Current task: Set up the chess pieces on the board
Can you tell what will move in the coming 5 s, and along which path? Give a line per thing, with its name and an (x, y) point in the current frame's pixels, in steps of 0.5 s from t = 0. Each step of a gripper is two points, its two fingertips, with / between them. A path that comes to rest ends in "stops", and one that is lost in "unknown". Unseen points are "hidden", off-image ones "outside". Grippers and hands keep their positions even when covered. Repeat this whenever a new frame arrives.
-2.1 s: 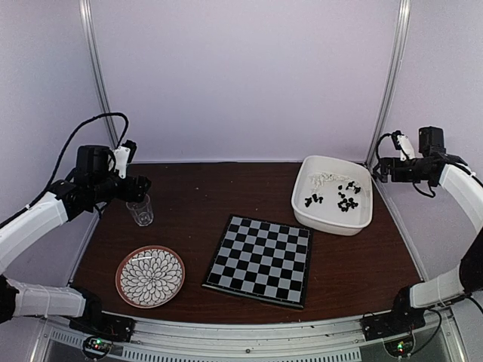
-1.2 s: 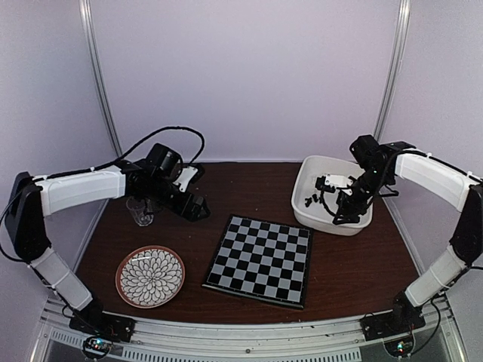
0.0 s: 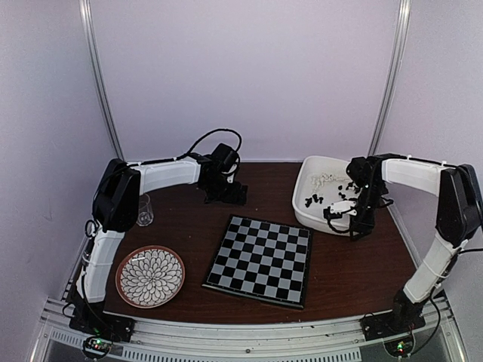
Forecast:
white plastic tub: (333, 195) (350, 204) (362, 216) stops
black and grey chessboard: (260, 260) (259, 262) (259, 262) (259, 262) (259, 262) (257, 261) (250, 260) stops
black chess piece: (342, 195) (354, 204) (363, 215) hidden hidden hidden hidden hidden (364, 216) stops
left gripper: (243, 204)/(247, 198) (242, 207)/(246, 200) (239, 210)/(243, 203) (221, 219)/(226, 213) (213, 237)/(218, 230) (199, 252)/(204, 245) (198, 259)/(203, 252) (198, 259)/(203, 252) (205, 242)/(210, 235) (216, 224)/(221, 218) (218, 225)/(224, 219)
right gripper: (354, 241)/(353, 235) (376, 252)/(375, 246) (389, 262)/(388, 256) (368, 251)/(366, 247) (337, 273)/(333, 268) (312, 271)/(309, 266) (303, 259)/(300, 254) (301, 240)/(298, 235) (329, 209)/(326, 204) (371, 195)/(367, 190) (369, 210)/(365, 204)

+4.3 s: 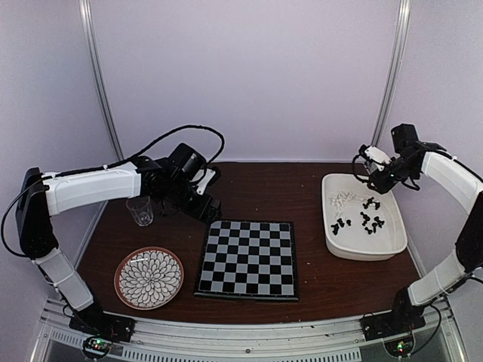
black chess piece: (368, 230) (368, 230) (368, 230) (368, 230) (368, 230) (369, 229) (360, 222) (318, 215) (294, 215) (290, 217) (290, 218)
left gripper: (215, 224)/(220, 218) (217, 225)/(223, 219) (219, 226)/(225, 220) (220, 226)/(226, 220) (219, 228)/(225, 222) (219, 228)/(225, 222) (226, 222)/(232, 216) (247, 203)/(249, 199) (273, 204)/(274, 201) (283, 209)/(283, 206) (285, 212)/(286, 209)
right gripper: (371, 190)/(368, 185) (369, 205)/(366, 199) (367, 219)/(364, 214) (373, 226)/(367, 222) (372, 231)/(365, 228) (371, 231)/(367, 227) (362, 224)/(358, 221) (320, 221)/(317, 216) (298, 223)/(295, 217) (294, 224)/(291, 219) (293, 224)/(291, 219)

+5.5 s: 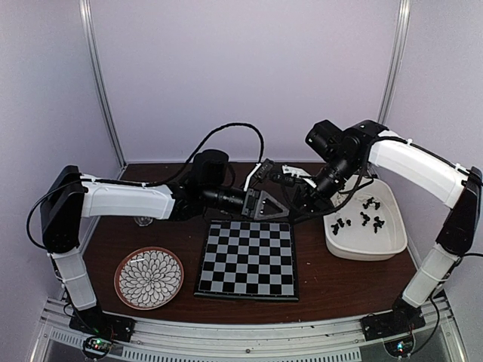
black chess piece: (289, 219) (288, 219) (261, 227) (215, 252) hidden hidden hidden hidden hidden hidden (205, 284)
left gripper: (288, 215)/(289, 212) (286, 219)/(287, 216) (259, 227)/(261, 224) (204, 264)/(207, 261) (191, 288)/(194, 286) (207, 292)/(211, 290) (208, 291)/(211, 289) (204, 288)/(208, 286) stops
right gripper: (292, 223)/(290, 219) (291, 224)/(289, 217) (315, 210)/(314, 202) (324, 215)/(324, 208) stops

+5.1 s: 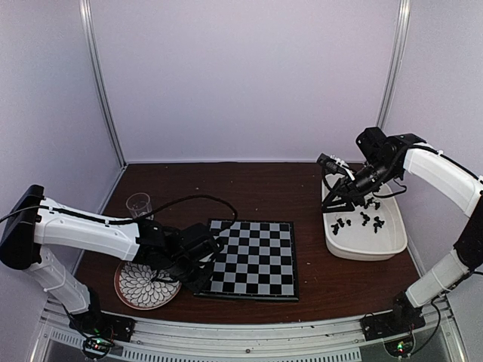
left gripper: (203, 287)/(207, 284) (203, 287)/(207, 284) (203, 287)/(207, 284) (203, 287)/(207, 284) (203, 287)/(207, 284) (202, 284)/(209, 279) (201, 256)/(210, 249) (200, 197)/(208, 184) (193, 194)/(201, 180) (206, 199)/(215, 189) (219, 204)/(227, 197)
right gripper: (322, 213)/(322, 205) (322, 212)/(322, 205) (322, 212)/(322, 205) (323, 213)/(323, 205) (323, 213)/(323, 205) (323, 212)/(323, 204) (335, 202)/(334, 194) (373, 176)/(368, 168) (378, 177)/(373, 169) (371, 197)/(366, 193) (367, 208)/(363, 205)

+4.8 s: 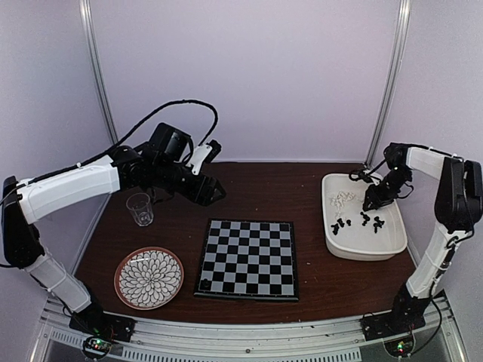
black chess piece: (364, 216) (364, 216) (364, 216) (364, 216) (361, 219) (359, 220) (358, 220) (358, 210) (352, 191) (339, 197) (326, 203)
left gripper: (217, 202)/(226, 194) (221, 209)/(229, 202) (223, 213)/(230, 207) (223, 213)/(230, 207) (222, 215)/(230, 209) (221, 217)/(229, 211) (221, 219)/(229, 213) (229, 210)/(236, 205) (253, 195)/(259, 190) (278, 198)/(282, 193) (303, 201)/(306, 196)
right gripper: (367, 211)/(363, 208) (367, 201)/(363, 198) (370, 203)/(366, 200) (367, 208)/(363, 205) (364, 212)/(360, 209) (361, 217)/(357, 215) (360, 221)/(355, 219) (359, 213)/(356, 209) (353, 196)/(351, 192) (341, 203)/(339, 198) (329, 210)/(327, 205)

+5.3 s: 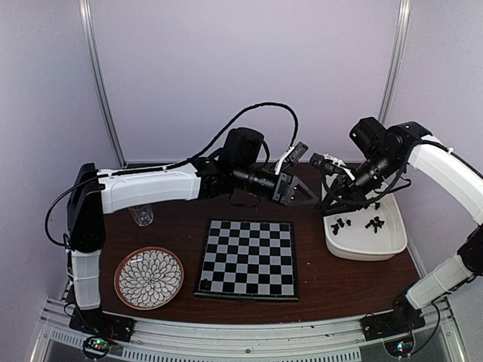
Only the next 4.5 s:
black chess piece: (318, 207) (319, 208) (320, 209) (315, 214) (297, 241) (288, 271) (289, 280) (289, 281) (287, 284) (286, 286)
left gripper: (317, 202)/(318, 198) (319, 206)/(320, 203) (318, 209)/(320, 206) (312, 214)/(315, 211) (295, 241)/(299, 239) (285, 271)/(290, 269) (286, 280)/(292, 279) (286, 281)/(292, 280) (284, 284)/(290, 283) (284, 285)/(289, 284)
right gripper: (322, 214)/(320, 209) (322, 216)/(320, 210) (322, 217)/(320, 210) (338, 206)/(337, 198) (355, 200)/(354, 194) (358, 201)/(358, 197) (358, 201)/(357, 197) (356, 201)/(355, 197) stops

